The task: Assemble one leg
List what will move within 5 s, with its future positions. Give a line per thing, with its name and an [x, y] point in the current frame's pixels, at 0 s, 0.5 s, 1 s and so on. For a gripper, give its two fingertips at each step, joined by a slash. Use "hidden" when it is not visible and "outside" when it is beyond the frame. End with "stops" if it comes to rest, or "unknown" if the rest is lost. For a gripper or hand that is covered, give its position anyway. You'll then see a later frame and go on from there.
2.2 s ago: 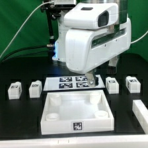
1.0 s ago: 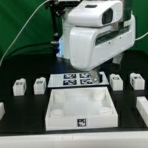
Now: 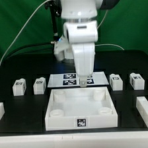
white square tabletop: [81, 108] [81, 109] [81, 109] [84, 112] [92, 115] [104, 117] [111, 119] stops
gripper: [83, 83]/[81, 73] [82, 102]/[80, 90] [81, 98]/[80, 94] [80, 96]/[80, 95] [89, 100]/[88, 99] [107, 103]/[106, 102] [107, 104]/[106, 101] [108, 109]/[105, 97] [108, 109]/[105, 97] [118, 76]/[124, 68] [129, 69]/[147, 64]

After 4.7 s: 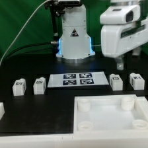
white table leg: [137, 81] [137, 81] [137, 81] [137, 81] [137, 81] [137, 81] [138, 81] [138, 80] [137, 74] [136, 64] [134, 54]
gripper: [125, 67]/[137, 61] [129, 68]/outside [132, 77]/outside [129, 74]/outside [129, 79]/outside [130, 81]/outside [135, 81]/[145, 81] [135, 81]/[144, 81] [132, 70]/[142, 69] [133, 50]/[144, 49] [125, 48]/[138, 46]

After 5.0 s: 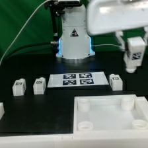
white table leg: [134, 54] [134, 51] [141, 73] [143, 95] [142, 102] [141, 106] stops
gripper: [125, 48]/[138, 46] [126, 40]/[141, 38] [134, 68]/[147, 66] [135, 90]/outside [134, 96]/outside [133, 100]/[146, 98] [133, 101]/[147, 99] [125, 103]/outside [126, 98]/outside [124, 95]/outside [129, 98]/outside

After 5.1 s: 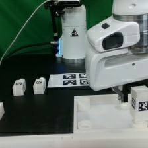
white table leg: [141, 107] [140, 107] [140, 108] [141, 108] [141, 108] [142, 108] [143, 108] [142, 108] [142, 108] [143, 108] [143, 109]
gripper: [128, 100]/outside [136, 99]/outside [134, 100]/outside [130, 99]/[143, 103] [135, 96]/[142, 102] [132, 92]/outside [127, 97]/outside [131, 102]/outside [134, 101]/outside [137, 100]/[144, 107] [137, 99]/[144, 109]

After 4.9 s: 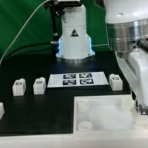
white table leg: [143, 108] [143, 109] [143, 109] [143, 109] [142, 108] [142, 109] [142, 110] [141, 110] stops
gripper: [138, 100]/[143, 107] [132, 98]/outside [126, 103]/outside [134, 103]/outside [136, 103]/[147, 108] [139, 102]/[142, 109] [137, 99]/outside [130, 101]/outside [129, 105]/outside [133, 104]/[146, 109] [135, 103]/[139, 110]

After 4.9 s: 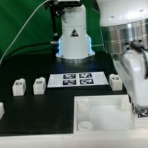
gripper: [134, 103]/[140, 110] [136, 102]/[141, 111] [129, 102]/outside [126, 104]/outside [135, 105]/outside [139, 103]/outside [143, 103]/[147, 110] [136, 101]/outside [129, 104]/outside [132, 106]/outside [136, 105]/outside

